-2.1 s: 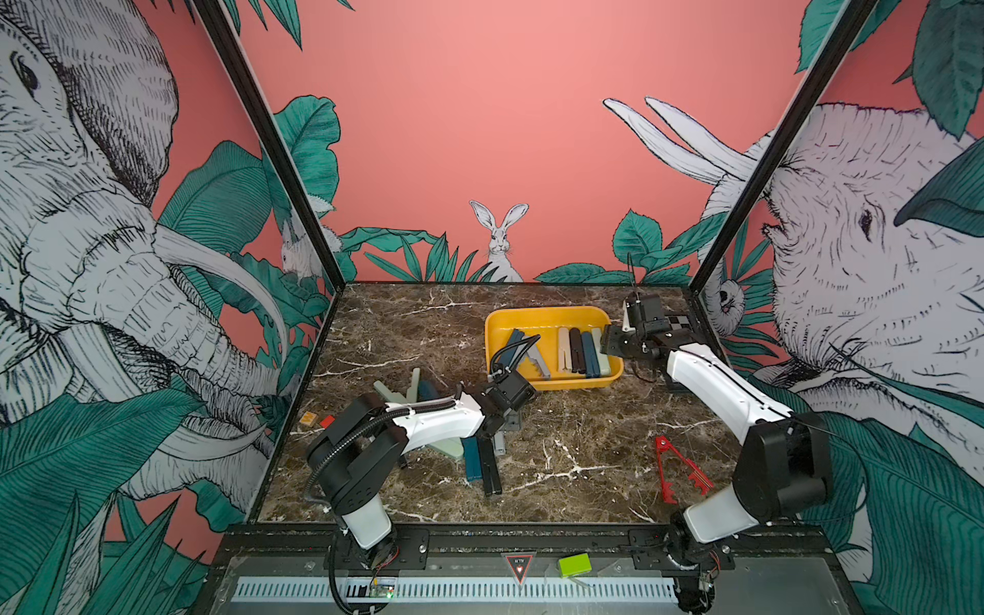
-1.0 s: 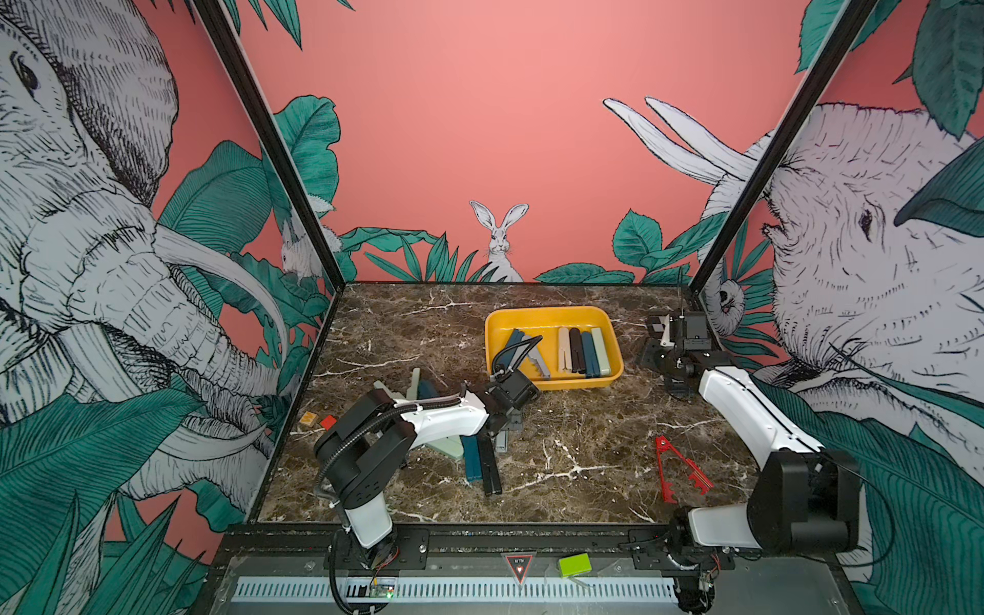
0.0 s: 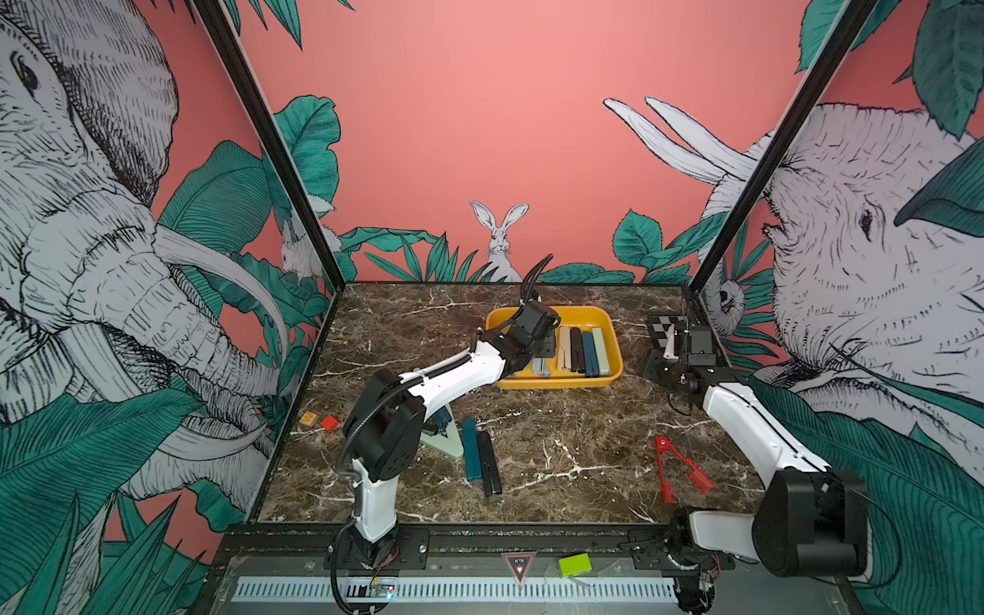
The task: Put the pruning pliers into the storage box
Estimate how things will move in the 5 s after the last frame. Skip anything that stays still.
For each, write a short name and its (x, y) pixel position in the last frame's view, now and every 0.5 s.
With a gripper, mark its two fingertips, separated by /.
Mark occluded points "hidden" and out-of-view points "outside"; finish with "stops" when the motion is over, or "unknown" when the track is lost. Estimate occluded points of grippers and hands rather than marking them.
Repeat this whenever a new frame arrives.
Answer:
robot's left gripper: (538, 336)/(547, 336) (554, 342)/(562, 342) (550, 340)/(558, 340) (543, 341)/(551, 341) (551, 336)/(559, 335) (548, 341)/(560, 340) (548, 345)/(560, 344) (550, 349)/(562, 348) (553, 349)/(566, 347) (552, 349)/(568, 347) (549, 332)/(575, 331)

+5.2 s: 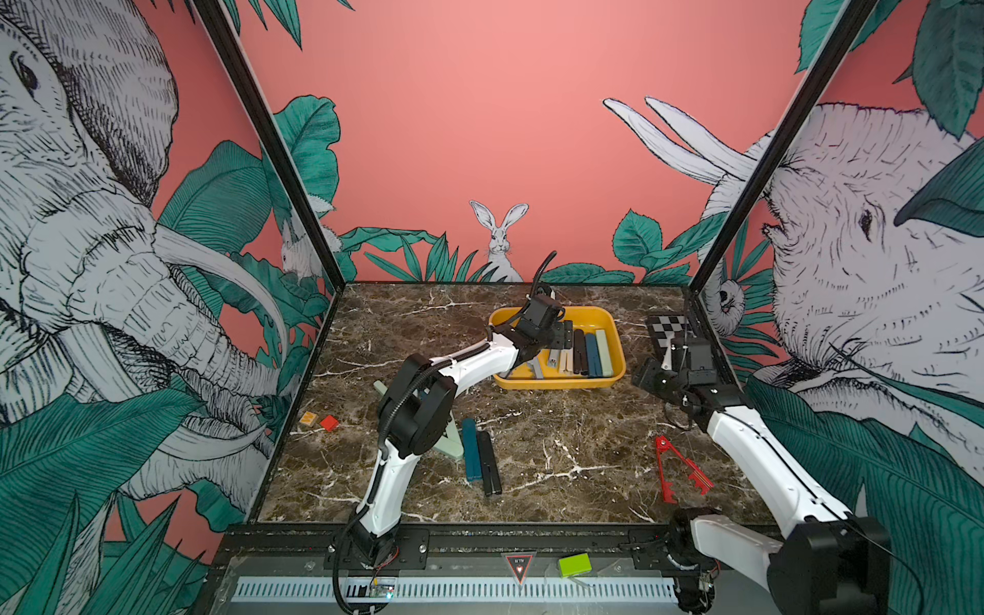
closed black pruning pliers: (489, 463) (489, 463) (489, 463) (489, 463) (492, 461) (509, 452) (534, 442) (562, 417) (587, 372) (591, 357) (591, 351)
robot's left gripper: (542, 328)/(571, 329) (498, 324)/(532, 324) (428, 340)/(466, 333) (376, 368)/(415, 354) (375, 372)/(414, 359) (375, 373)/(414, 359) (377, 378)/(416, 365) (385, 379)/(423, 367) (409, 387)/(448, 380) (433, 402)/(472, 398) (435, 409)/(473, 406)
robot's right gripper: (630, 369)/(652, 379) (543, 404)/(566, 404) (496, 449)/(520, 440) (475, 465)/(498, 455) (483, 467)/(503, 458) (503, 464)/(517, 457) (531, 451)/(542, 447) (545, 428)/(555, 426) (580, 372)/(590, 372) (588, 351)/(597, 351) (582, 351)/(597, 350)

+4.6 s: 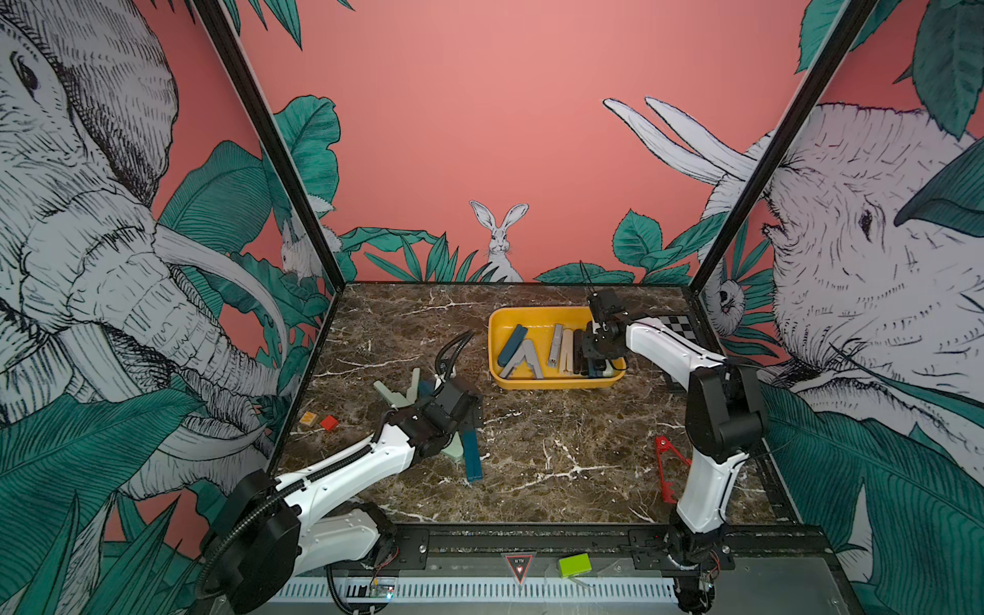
robot's left gripper: (436, 405)/(475, 401) (434, 409)/(473, 405) (433, 408)/(471, 403) (442, 414)/(480, 410) (445, 422)/(483, 419) (443, 420)/(481, 417) (444, 418)/(482, 415) (444, 417)/(482, 415) (445, 418)/(483, 416) (455, 427)/(491, 425) (461, 435)/(491, 433)
robot's right gripper: (589, 351)/(599, 351) (582, 354)/(595, 354) (585, 355)/(593, 355) (587, 352)/(600, 353) (586, 351)/(600, 352) (591, 351)/(600, 352) (599, 351)/(607, 352) (594, 352)/(611, 354) (595, 343)/(616, 345) (603, 329)/(625, 331) (604, 335)/(627, 337)

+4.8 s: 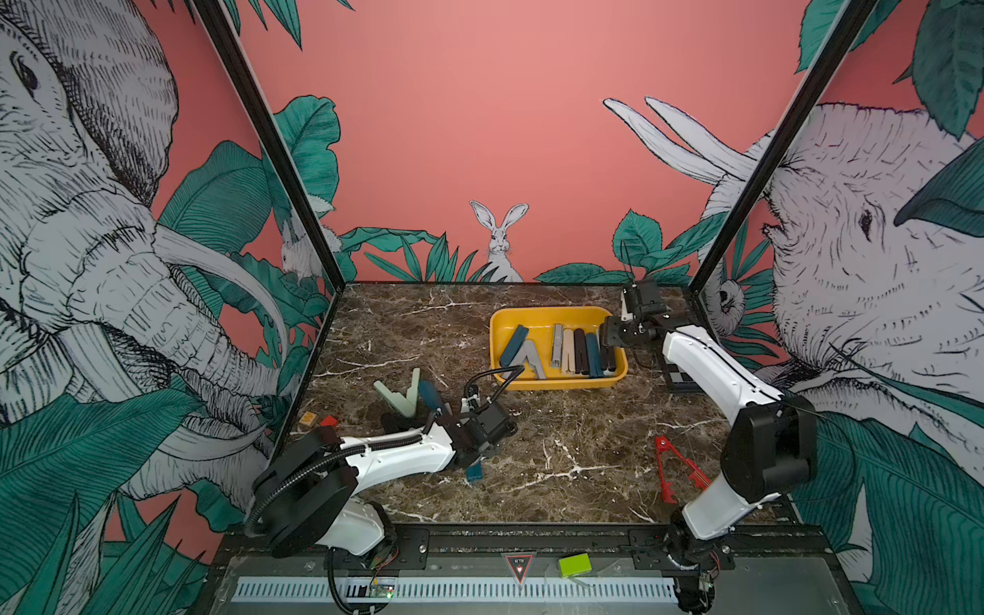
teal pruning pliers: (470, 449) (475, 449) (484, 449) (505, 432) (514, 426) (506, 430) (504, 429) (516, 402) (549, 358) (580, 348) (583, 351)
robot's left gripper: (459, 435)/(491, 433) (467, 435)/(493, 434) (482, 432)/(499, 433) (500, 415)/(511, 416) (508, 401)/(528, 406) (496, 415)/(522, 420) (504, 419)/(514, 421) (509, 388)/(520, 389) (558, 322)/(568, 324) (581, 332)/(591, 332) (583, 336)/(592, 335)
robot's right gripper: (604, 334)/(627, 336) (605, 336)/(628, 338) (613, 333)/(637, 336) (621, 337)/(645, 341) (630, 341)/(655, 345) (632, 346)/(658, 350) (634, 347)/(660, 351) (648, 354)/(673, 360) (646, 360)/(671, 367) stops

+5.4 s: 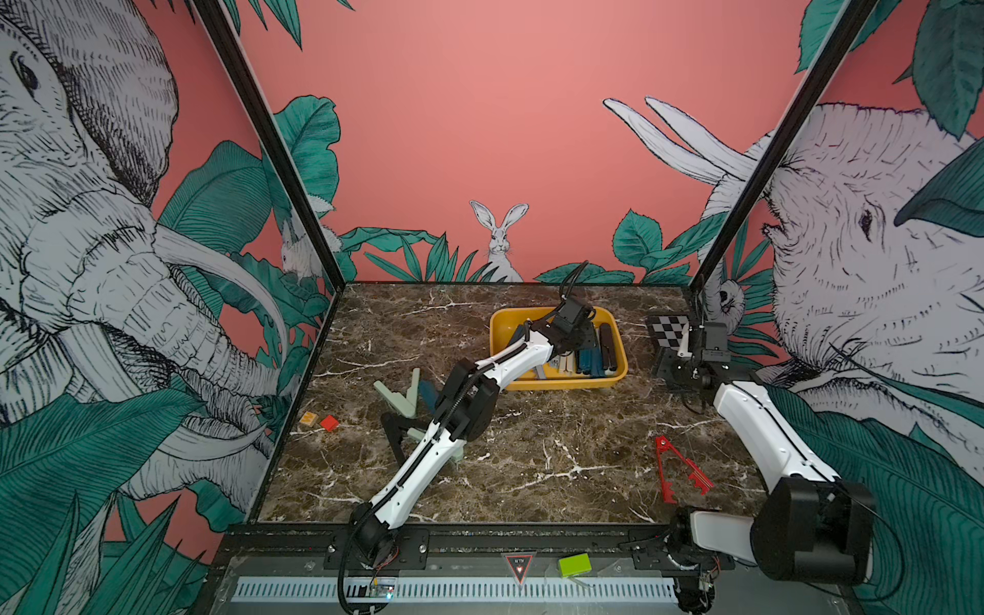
red pruning pliers: (678, 467) (678, 467) (678, 467) (678, 468) (678, 469) (673, 465) (673, 432) (631, 373) hidden hidden hidden
robot's left gripper: (585, 337)/(595, 335) (585, 339)/(599, 336) (584, 336)/(603, 331) (573, 306)/(607, 303) (552, 305)/(586, 305) (519, 311)/(553, 309) (472, 324)/(507, 319) (447, 336)/(483, 329) (427, 345)/(465, 337) (423, 351)/(460, 342) (422, 354)/(459, 345)
robot's right gripper: (652, 361)/(676, 370) (655, 378)/(680, 388) (660, 411)/(679, 421) (652, 445)/(665, 452) (652, 465)/(664, 472) (653, 458)/(653, 458) (652, 421)/(652, 421) (612, 370)/(612, 370) (560, 341)/(560, 341) (551, 339)/(551, 339) (533, 337)/(533, 337)

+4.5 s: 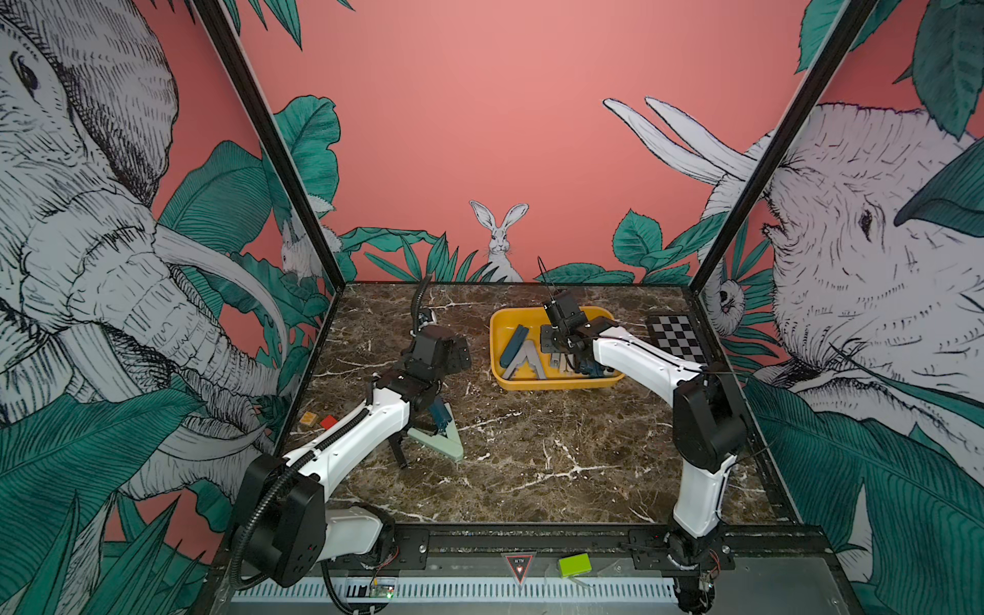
dark teal pruning pliers: (434, 404) (434, 404) (434, 404) (434, 404) (434, 404) (434, 404) (434, 404) (434, 404) (434, 404) (435, 403) (440, 374)
robot's left gripper: (423, 351)/(460, 342) (422, 354)/(459, 346) (420, 357)/(457, 348) (411, 361)/(449, 351) (410, 363)/(447, 353) (399, 379)/(437, 369) (359, 399)/(396, 379) (346, 416)/(380, 392) (348, 417)/(382, 393) stops
robot's right gripper: (551, 338)/(551, 338) (531, 337)/(531, 337) (512, 337)/(512, 337) (499, 347)/(502, 347) (496, 341)/(510, 343) (505, 333)/(523, 333) (457, 371)/(474, 367) (427, 399)/(442, 394) (423, 401)/(434, 398) (425, 401)/(431, 399) (432, 367)/(439, 366)

